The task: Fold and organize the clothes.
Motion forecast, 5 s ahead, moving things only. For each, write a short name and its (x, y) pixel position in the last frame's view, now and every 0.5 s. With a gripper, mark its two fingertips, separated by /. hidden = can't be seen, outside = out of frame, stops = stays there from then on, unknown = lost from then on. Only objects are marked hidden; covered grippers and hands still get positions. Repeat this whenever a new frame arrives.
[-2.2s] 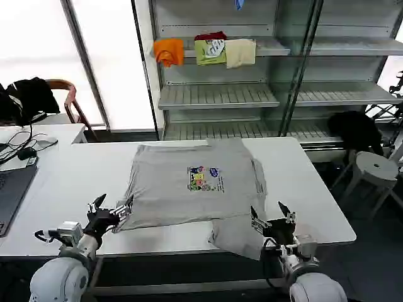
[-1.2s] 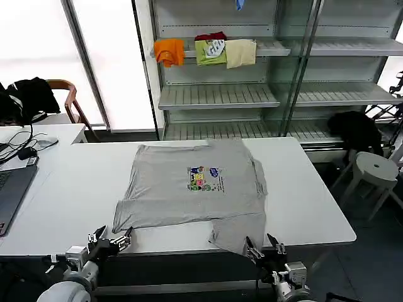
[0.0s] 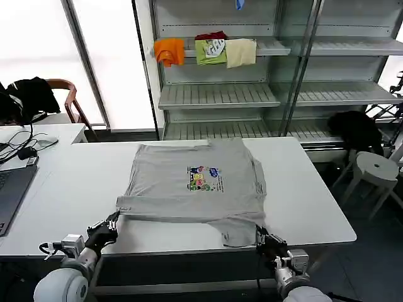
gray printed shirt: (198, 186) (197, 179) (195, 172) (195, 171) (196, 171) (196, 171) (196, 171) (196, 171) (196, 172) (194, 183) (189, 197)
robot's left gripper: (117, 208)/(117, 208) (123, 186)/(123, 186) (125, 172)/(125, 172) (115, 174)/(134, 173) (109, 177)/(129, 176) (110, 183)/(131, 184) (115, 185)/(135, 186) (126, 190)/(127, 190) (129, 193)/(129, 193) (119, 200)/(119, 200) (103, 224)/(103, 224)
robot's right gripper: (260, 215)/(260, 215) (256, 179)/(256, 179) (241, 161)/(241, 161) (231, 159)/(249, 157) (243, 153)/(261, 153) (251, 164)/(270, 163) (259, 183)/(259, 183) (256, 184)/(256, 184) (256, 186)/(256, 186) (259, 197)/(259, 197) (256, 215)/(256, 215)

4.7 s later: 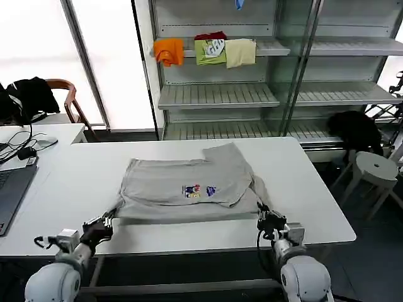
gray printed shirt: (192, 189) (186, 203) (185, 203) (184, 204) (184, 204) (184, 204) (184, 204) (183, 203) (179, 200) (177, 203) (176, 208)
robot's left gripper: (112, 210)/(112, 210) (89, 230)/(113, 229) (76, 224)/(103, 222) (95, 178)/(118, 179) (112, 163)/(132, 164) (113, 165)/(131, 167) (122, 173)/(123, 173) (124, 175)/(124, 175) (117, 166)/(117, 166) (112, 166)/(112, 166) (113, 183)/(113, 183)
robot's right gripper: (259, 205)/(259, 205) (245, 221)/(267, 217) (251, 203)/(274, 200) (230, 157)/(251, 155) (224, 148)/(241, 144) (220, 155)/(236, 150) (227, 159)/(227, 159) (224, 160)/(224, 160) (218, 147)/(218, 147) (212, 156)/(212, 156) (225, 174)/(225, 174)

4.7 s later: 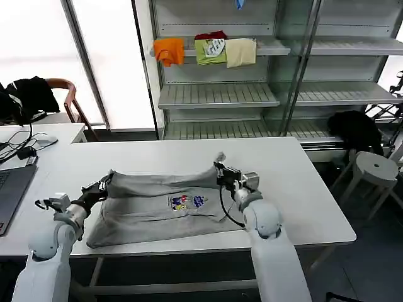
gray printed shirt: (176, 205) (176, 209) (176, 213) (176, 214) (176, 215) (176, 215) (174, 214) (129, 208) (90, 200) (130, 207) (129, 207)
robot's left gripper: (111, 173)/(111, 173) (112, 187)/(112, 187) (109, 195)/(112, 195) (98, 197)/(117, 198) (94, 205)/(115, 204) (106, 210)/(106, 210) (107, 209)/(107, 209) (66, 187)/(66, 187) (33, 161)/(33, 161) (119, 178)/(119, 178) (153, 185)/(153, 185)
robot's right gripper: (218, 163)/(218, 163) (228, 180)/(228, 180) (231, 192)/(231, 192) (239, 197)/(259, 192) (260, 176)/(283, 171) (265, 169)/(289, 165) (268, 167)/(293, 164) (269, 166)/(293, 163) (267, 169)/(291, 166) (273, 173)/(297, 170) (272, 176)/(296, 173)

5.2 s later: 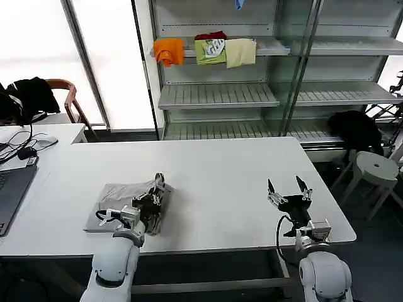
gray printed shirt: (130, 207) (132, 208) (133, 208) (133, 208) (133, 208) (133, 208) (110, 202) (62, 187) (63, 183) (112, 191) (154, 192)
robot's left gripper: (157, 185)/(157, 185) (159, 188)/(181, 192) (123, 176)/(147, 178) (94, 192)/(116, 192) (101, 202)/(101, 202) (108, 203)/(108, 203) (99, 197)/(99, 197) (29, 159)/(30, 159) (55, 162)/(56, 163) (129, 177)/(130, 178) (173, 172)/(193, 178)
robot's right gripper: (270, 177)/(294, 174) (271, 179)/(295, 176) (270, 179)/(294, 176) (267, 181)/(291, 177) (266, 180)/(290, 177) (269, 180)/(293, 176) (269, 180)/(293, 177) (264, 181)/(287, 178) (271, 186)/(294, 184) (275, 187)/(299, 185) (265, 183)/(288, 181)

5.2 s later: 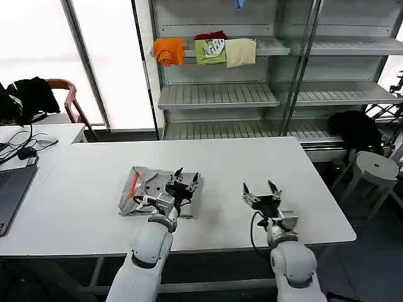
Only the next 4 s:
gray printed shirt: (161, 193) (161, 193) (161, 193) (173, 193) (185, 192) (190, 193) stops
robot's left gripper: (179, 170)/(200, 176) (157, 157)/(180, 162) (122, 160)/(146, 163) (107, 165)/(132, 166) (101, 169)/(126, 169) (99, 173)/(124, 174) (97, 178)/(120, 178) (99, 186)/(122, 185) (99, 193)/(122, 192)
robot's right gripper: (251, 181)/(272, 179) (198, 183)/(216, 181) (191, 195)/(191, 195) (194, 194)/(194, 194) (213, 184)/(213, 184) (218, 191)/(237, 189) (257, 189)/(279, 185) (271, 186)/(294, 181) (266, 188)/(289, 182)

